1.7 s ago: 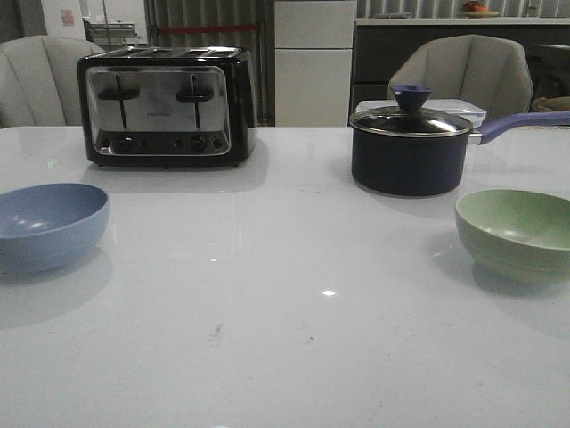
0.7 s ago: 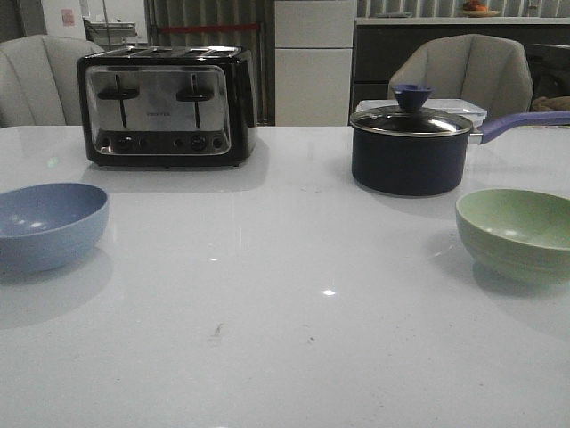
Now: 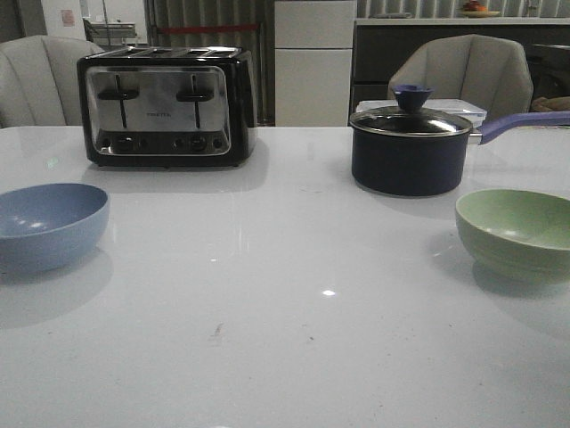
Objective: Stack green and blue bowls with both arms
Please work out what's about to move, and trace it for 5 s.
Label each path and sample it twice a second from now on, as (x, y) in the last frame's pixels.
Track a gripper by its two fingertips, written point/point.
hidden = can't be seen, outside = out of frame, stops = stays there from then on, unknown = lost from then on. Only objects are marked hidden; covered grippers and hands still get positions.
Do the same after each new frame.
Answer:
green bowl: (524, 236) (524, 236) (524, 236) (524, 236) (523, 235) (464, 223) (321, 223) (281, 282) stops
robot's right gripper: outside outside outside outside outside (562, 192)/outside (347, 221)/(364, 220) (321, 270)/(357, 264) (320, 155)/(364, 147) (508, 119)/(550, 107) (526, 106)/(567, 95)

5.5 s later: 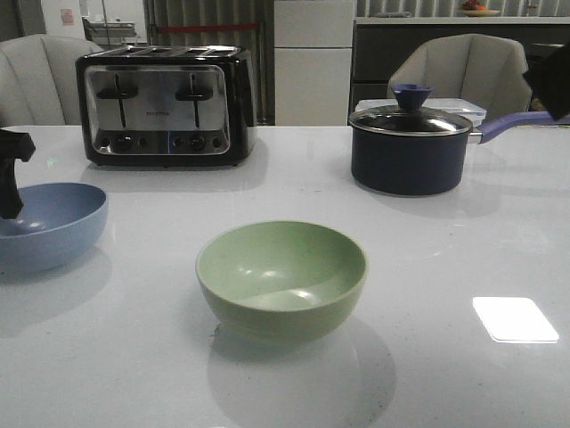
blue bowl: (42, 227) (45, 219) (126, 154) (245, 176) (287, 235) (283, 250) stops
robot's left gripper: outside/(6, 220) outside (47, 126)/(59, 126) (226, 144)/(237, 146) (244, 227)/(254, 231) (232, 229)/(244, 233) (219, 187)/(260, 195) (93, 67)/(132, 77) outside outside outside
robot's right gripper: (526, 106)/(567, 95) (527, 107)/(568, 95) (527, 107)/(568, 95) (528, 108)/(568, 96) (528, 108)/(568, 97) (528, 109)/(568, 97) (528, 109)/(568, 97) (550, 115)/outside outside outside outside

